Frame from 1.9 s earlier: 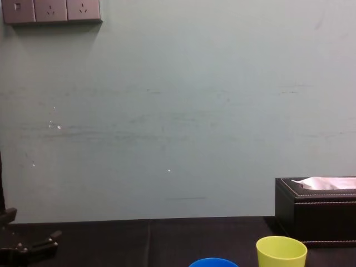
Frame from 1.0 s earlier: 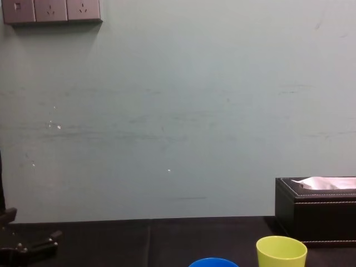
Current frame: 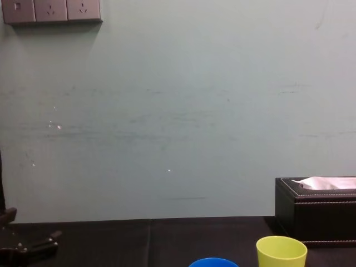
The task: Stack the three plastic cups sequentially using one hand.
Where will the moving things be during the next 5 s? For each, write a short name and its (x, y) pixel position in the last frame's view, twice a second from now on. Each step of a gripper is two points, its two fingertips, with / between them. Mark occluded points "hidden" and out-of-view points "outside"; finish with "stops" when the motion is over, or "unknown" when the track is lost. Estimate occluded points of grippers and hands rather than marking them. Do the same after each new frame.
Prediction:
purple plastic cup: hidden hidden (336, 266) (319, 252) (275, 229) (239, 216) (224, 219) (216, 224) (214, 232) (213, 236) (212, 240)
right gripper: outside outside outside (291, 266)/(315, 251) (252, 240)/(273, 225) (217, 223)/(236, 206) (203, 226)/(223, 209) (196, 233)/(216, 215) (194, 243)/(214, 224) (193, 251)/(213, 231) (192, 258)/(212, 238)

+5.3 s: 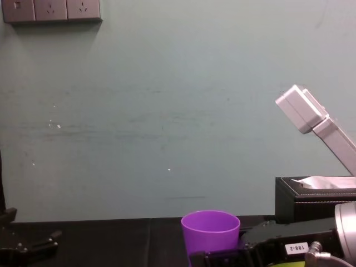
purple plastic cup: (211, 241) (213, 258) stops
right gripper: (191, 261)/(212, 241) (190, 256)/(220, 232) (194, 236)/(224, 214) (264, 251)/(283, 239) (334, 266)/(342, 264) outside outside (303, 266)/(313, 265) (295, 266)/(305, 265) (281, 266)/(295, 261) (272, 266)/(289, 261)

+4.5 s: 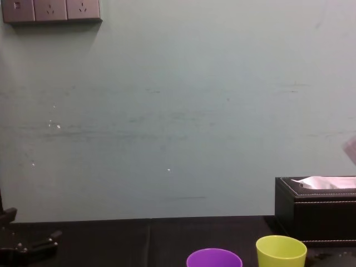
lime green plastic cup: (281, 254) (281, 254) (281, 254) (281, 254) (279, 253) (279, 249) (278, 233) (260, 198) (244, 186) (234, 194) (227, 209)
right gripper: (281, 266)/(295, 261) (272, 266)/(289, 261) (266, 266)/(285, 261) (263, 266)/(283, 261) (261, 266)/(280, 262) (260, 263)/(278, 255) (257, 246)/(276, 233) (239, 203)/(258, 192) (222, 189)/(241, 179) (213, 199)/(232, 187) (205, 216)/(223, 201)

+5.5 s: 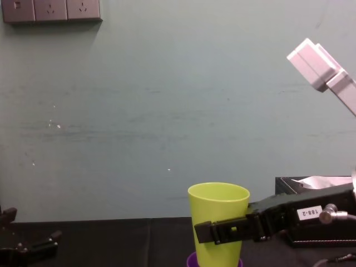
lime green plastic cup: (219, 223) (218, 229) (215, 222) (211, 224) (209, 232) (210, 238) (212, 246) (214, 255) stops
right gripper: (197, 234)/(215, 216) (197, 240)/(215, 222) (194, 231)/(212, 214) (190, 233)/(209, 215) (188, 244)/(207, 225) (189, 255)/(208, 235) (189, 259)/(213, 237) (202, 256)/(235, 234) (237, 245)/(275, 229) (273, 234)/(315, 225) (273, 243)/(316, 233)

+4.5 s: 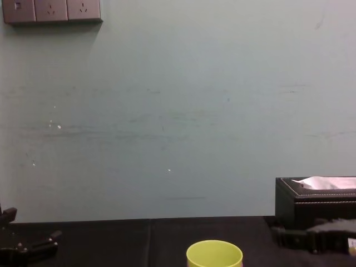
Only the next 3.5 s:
right gripper: (273, 234)/(315, 225) (273, 243)/(316, 233) (273, 248)/(316, 237) stops

